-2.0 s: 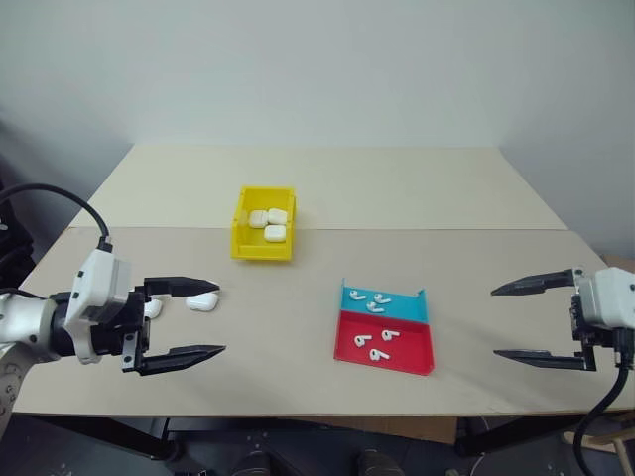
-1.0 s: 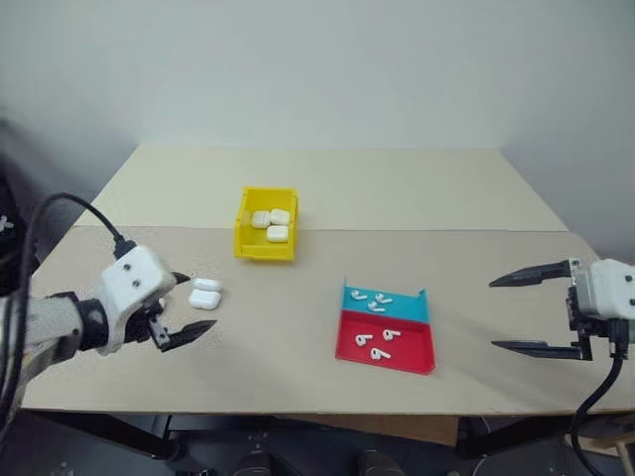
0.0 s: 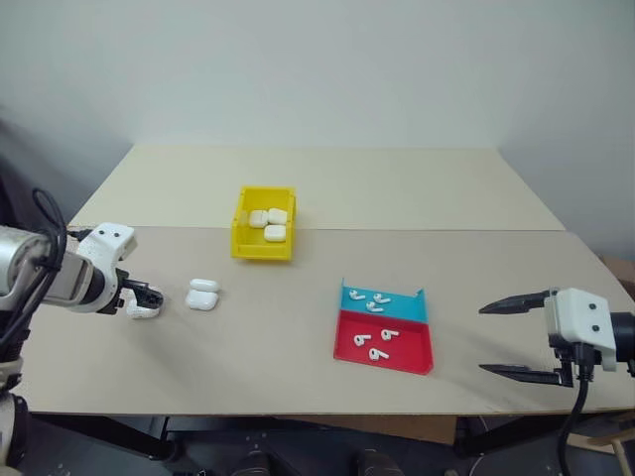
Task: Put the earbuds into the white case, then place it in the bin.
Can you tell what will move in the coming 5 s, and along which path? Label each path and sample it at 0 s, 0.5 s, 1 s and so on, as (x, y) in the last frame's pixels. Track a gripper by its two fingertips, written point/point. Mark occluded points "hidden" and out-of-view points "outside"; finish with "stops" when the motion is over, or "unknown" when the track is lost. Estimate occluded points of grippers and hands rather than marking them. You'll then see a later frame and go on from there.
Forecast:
white earbud charging case: (145, 303) (145, 303) (145, 303) (146, 303) (147, 302) (151, 249) (272, 222) (282, 247) (292, 271) (297, 285) (293, 284)
left gripper: (125, 291)/(163, 300) (125, 295)/(165, 302) (126, 300)/(166, 303) (127, 303)/(166, 306) (130, 305)/(164, 307) (137, 248)/(173, 260) (260, 215)/(295, 242) (273, 235)/(304, 266) (287, 256)/(313, 291) (294, 267)/(317, 305) (290, 266)/(312, 303)
right gripper: (478, 311)/(478, 365) (478, 314)/(476, 367) (477, 316)/(474, 369) (479, 317)/(475, 369) (481, 318)/(476, 370) (481, 310)/(476, 362) (467, 289)/(470, 341) (434, 305)/(438, 350) (400, 322)/(406, 359) (377, 335)/(383, 364) (375, 341)/(380, 362)

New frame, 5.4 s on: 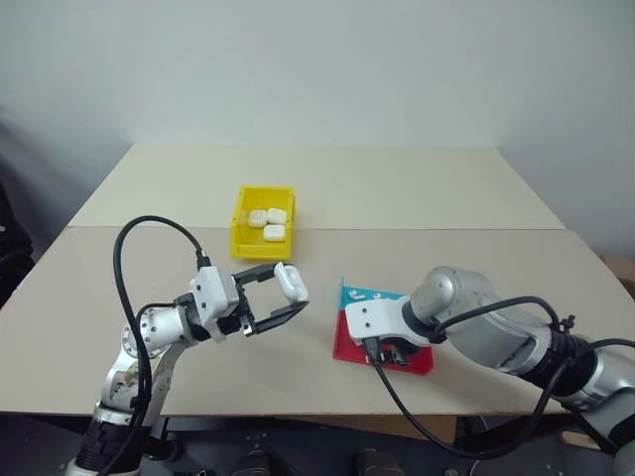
white earbud charging case: (291, 283) (291, 282) (292, 282) (298, 270) (312, 240) (330, 248) (337, 257) (342, 263) stops
white earbud: hidden hidden hidden hidden (411, 264) (432, 187) (381, 197) (361, 232) (350, 236) (351, 249) (352, 248)
left gripper: (287, 265)/(309, 301) (287, 265)/(309, 301) (289, 265)/(310, 301) (296, 253)/(318, 290) (312, 222)/(336, 263) (339, 228)/(356, 279) (350, 235)/(363, 294) (349, 241)/(366, 299) stops
right gripper: (373, 345)/(378, 361) (374, 349)/(377, 360) (375, 351)/(377, 359) (385, 324)/(385, 334) (409, 258)/(405, 271) (424, 176)/(421, 197) (373, 186)/(373, 208) (351, 220)/(354, 243) (341, 225)/(344, 247) (341, 219)/(346, 263) (342, 221)/(346, 262)

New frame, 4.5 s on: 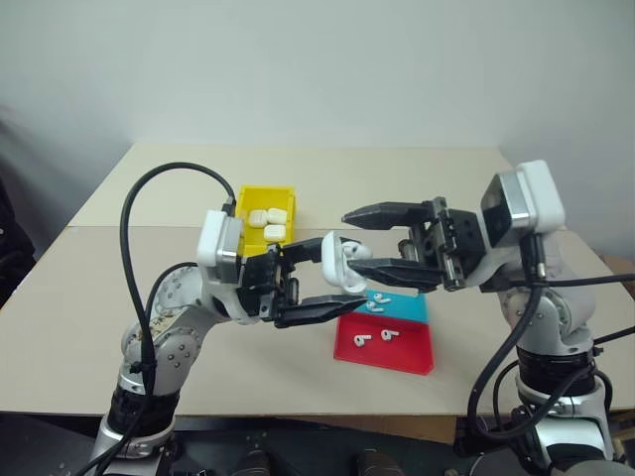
white earbud charging case: (344, 263) (344, 262) (323, 284) (302, 307) (290, 321) (291, 321) (291, 320) (292, 318) (292, 316) (292, 316) (297, 302)
white earbud: (351, 249) (352, 248) (329, 272) (305, 295) (292, 310) (293, 310) (294, 309) (294, 307) (294, 305) (294, 305) (299, 290)
left gripper: (352, 241)/(368, 298) (353, 241)/(368, 297) (329, 264)/(344, 314) (305, 287)/(321, 332) (292, 302)/(308, 344) (293, 302)/(309, 344) (293, 301)/(309, 342) (294, 299)/(310, 340) (294, 298)/(310, 339) (294, 298)/(310, 339) (299, 283)/(317, 325)
right gripper: (341, 219)/(346, 263) (342, 221)/(346, 262) (357, 244)/(360, 275) (372, 267)/(374, 288) (380, 285)/(381, 300) (378, 291)/(379, 305) (378, 294)/(377, 305) (378, 295)/(377, 305) (378, 296)/(377, 305) (378, 296)/(377, 304) (384, 265)/(382, 274)

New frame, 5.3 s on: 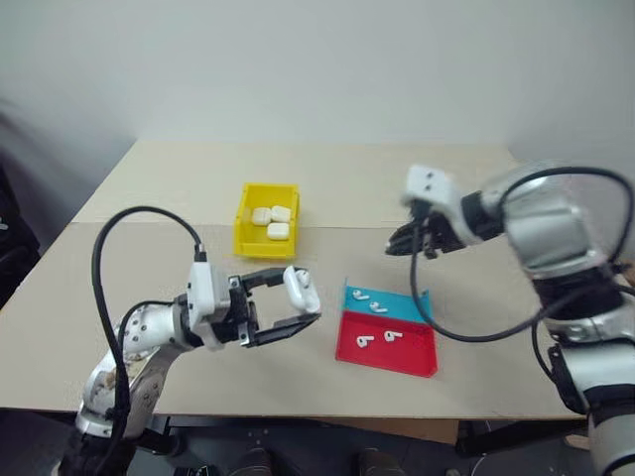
white earbud charging case: (302, 291) (335, 255) (346, 244) (347, 243) (347, 243) (348, 243) (348, 242) (348, 242) (348, 240) (356, 239) (362, 241)
white earbud: (304, 279) (338, 243) (348, 232) (350, 231) (351, 231) (352, 231) (352, 231) (352, 231) (351, 230) (358, 229) hidden
white earbud: (388, 246) (411, 180) (372, 219) (361, 238) (358, 245) (359, 246) (360, 247) (359, 249) (358, 249) (365, 247) (371, 248)
left gripper: (303, 271)/(321, 314) (338, 235)/(356, 283) (349, 224)/(368, 273) (351, 223)/(370, 272) (352, 223)/(371, 273) (353, 223)/(371, 272) (353, 223)/(372, 271) (353, 223)/(372, 270) (352, 221)/(371, 268) (359, 221)/(377, 265) (362, 224)/(382, 265)
right gripper: (389, 241)/(385, 252) (413, 169)/(409, 179) (375, 207)/(371, 219) (362, 228)/(358, 241) (358, 237)/(353, 251) (358, 237)/(353, 252) (358, 238)/(353, 255) (358, 239)/(353, 259) (378, 230)/(372, 250) (358, 190)/(356, 198) (334, 212)/(334, 217)

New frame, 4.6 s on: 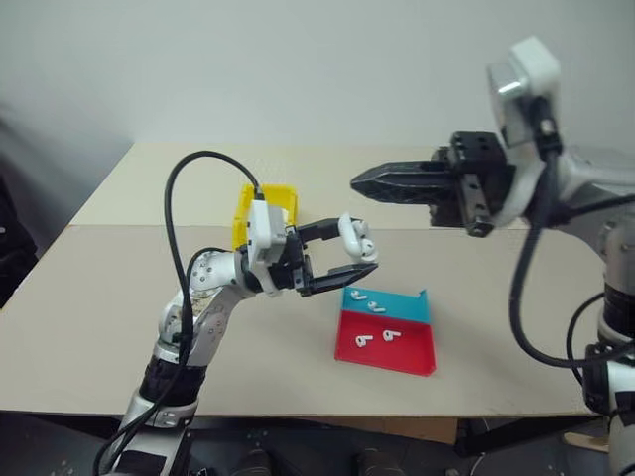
white earbud charging case: (358, 239) (363, 241) (363, 240) (361, 239) (362, 241) (365, 244) (343, 189) hidden (264, 231) (262, 239) (259, 244)
left gripper: (360, 221)/(379, 265) (363, 224)/(383, 265) (362, 223)/(382, 264) (360, 221)/(380, 264) (361, 224)/(382, 265) (361, 227)/(381, 267) (334, 175)/(360, 207) (258, 189)/(290, 197) (243, 203)/(284, 204) (256, 180)/(292, 201) (221, 284)/(235, 333)
right gripper: (351, 180)/(350, 185) (330, 219)/(330, 225) (348, 215)/(348, 220) (345, 210)/(345, 215) (331, 218)/(331, 223) (339, 225)/(339, 230) (371, 173)/(371, 178) (389, 215)/(388, 219) (393, 231)/(393, 235) (429, 278)/(428, 281) (514, 305)/(513, 309)

